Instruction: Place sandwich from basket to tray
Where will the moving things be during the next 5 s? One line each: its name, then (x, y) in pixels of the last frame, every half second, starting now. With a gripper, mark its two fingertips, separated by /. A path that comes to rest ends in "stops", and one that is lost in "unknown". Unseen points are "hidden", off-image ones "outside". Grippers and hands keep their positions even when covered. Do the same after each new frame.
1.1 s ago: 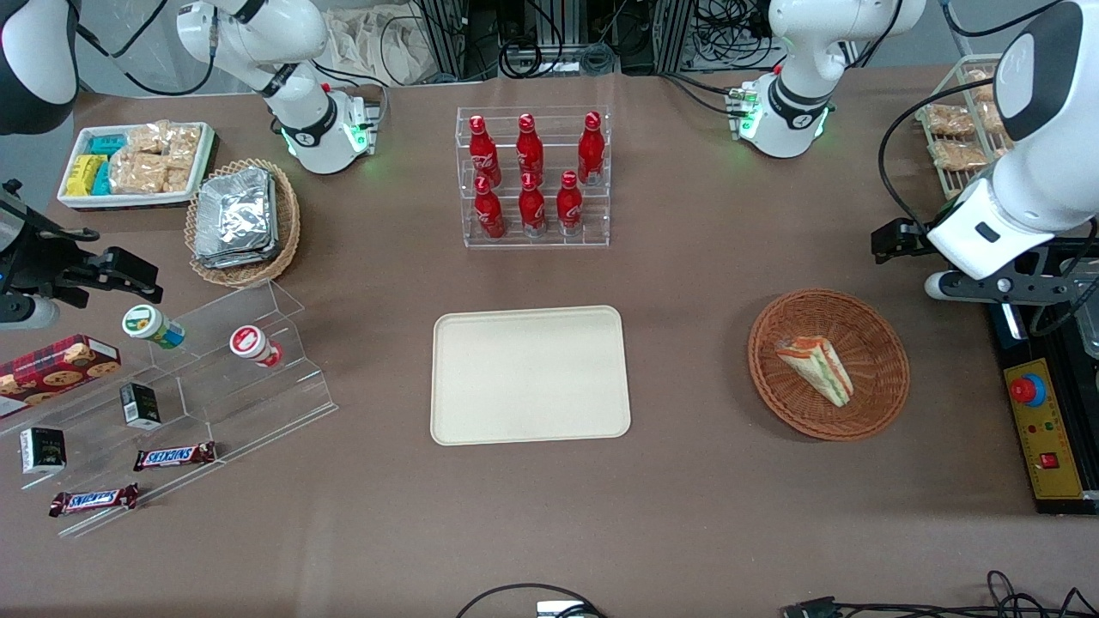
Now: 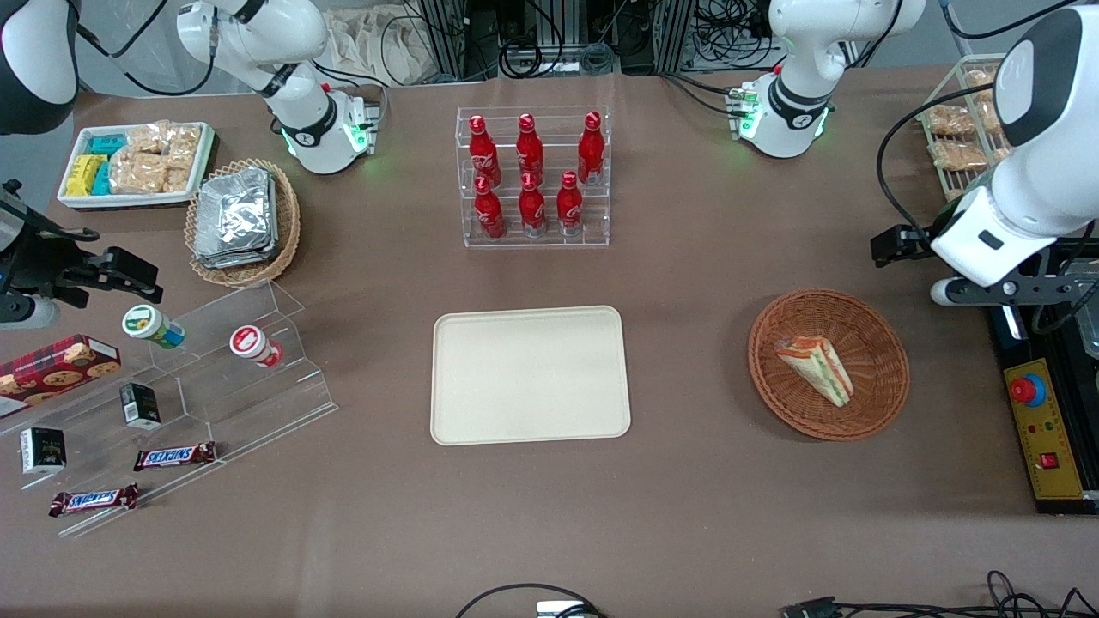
wrapped triangular sandwich: (819, 367) (819, 367) (819, 367) (819, 367) (819, 367) (813, 363) (790, 352) (739, 351) (686, 349) hidden hidden
gripper: (880, 261)/(947, 259) (856, 309)/(909, 284) (828, 354)/(870, 324) (820, 374)/(858, 344) (802, 376)/(834, 347) (802, 367)/(817, 354) (786, 349)/(796, 344) (739, 344)/(751, 342) (655, 337)/(667, 336) (648, 345)/(659, 344) (615, 354)/(625, 354)

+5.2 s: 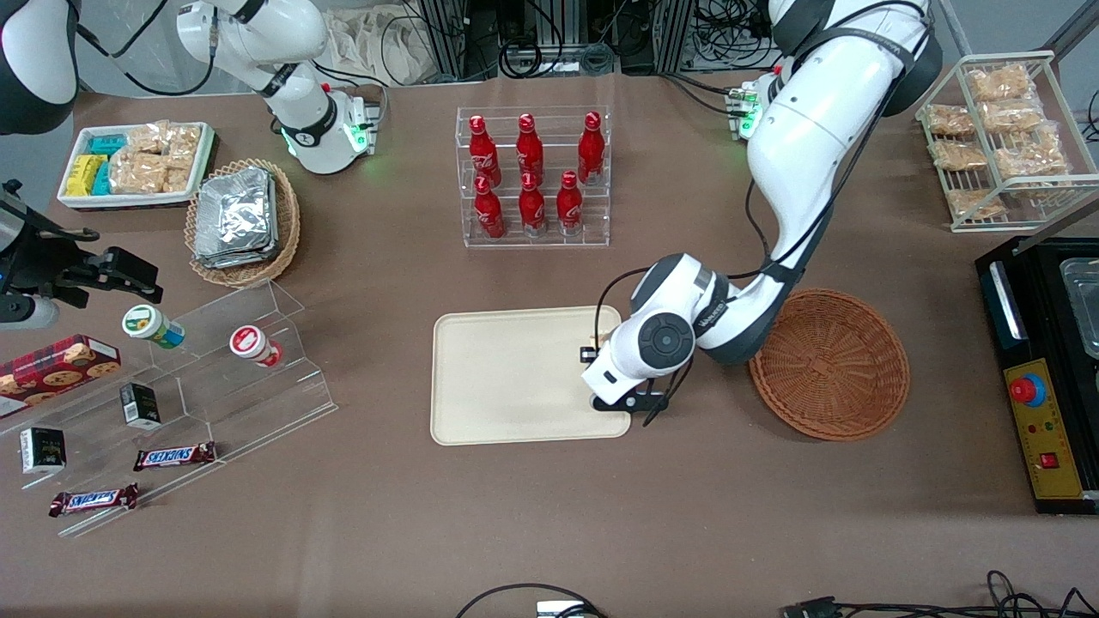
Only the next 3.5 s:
gripper: (603, 359)/(613, 359) (598, 366)/(616, 366) (646, 351)/(700, 347) (809, 267)/(879, 263) (850, 255)/(920, 252) (852, 249)/(921, 248) (876, 251)/(947, 253) (873, 252)/(944, 254)

